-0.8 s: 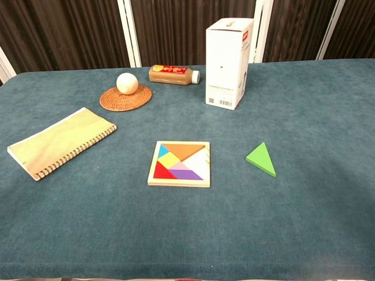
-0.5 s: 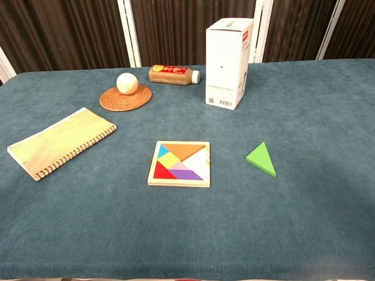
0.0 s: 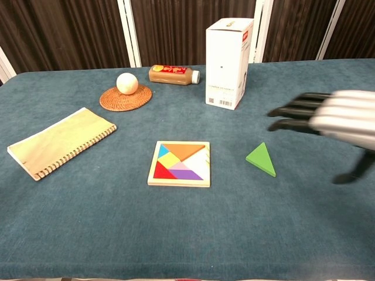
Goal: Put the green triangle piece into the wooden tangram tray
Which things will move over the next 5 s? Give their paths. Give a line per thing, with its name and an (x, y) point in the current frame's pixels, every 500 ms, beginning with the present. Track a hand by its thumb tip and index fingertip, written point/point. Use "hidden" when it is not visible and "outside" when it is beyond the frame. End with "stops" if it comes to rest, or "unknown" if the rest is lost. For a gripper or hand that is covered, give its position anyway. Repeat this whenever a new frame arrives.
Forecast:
green triangle piece: (262, 159) (262, 159) (262, 159) (264, 160) (259, 152) (228, 145) (204, 150) (198, 157) (197, 160) stops
five-fingered robot hand: (335, 180)/(269, 129) (287, 169)/(241, 140) (280, 168)/(246, 148) (277, 167)/(251, 153) (271, 159)/(248, 144) (238, 153)/(219, 135) (214, 156)/(196, 139) (208, 163)/(190, 146) (208, 165)/(189, 149) stops

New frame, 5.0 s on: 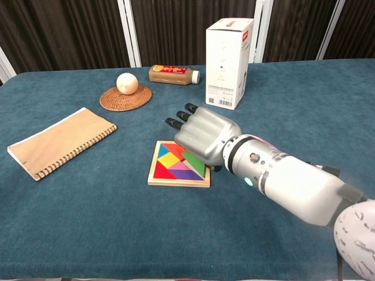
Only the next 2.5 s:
five-fingered robot hand: (209, 167)/(189, 150) (210, 168)/(187, 149) (216, 169)/(185, 146) (218, 169)/(180, 139) (217, 168)/(173, 132) outside

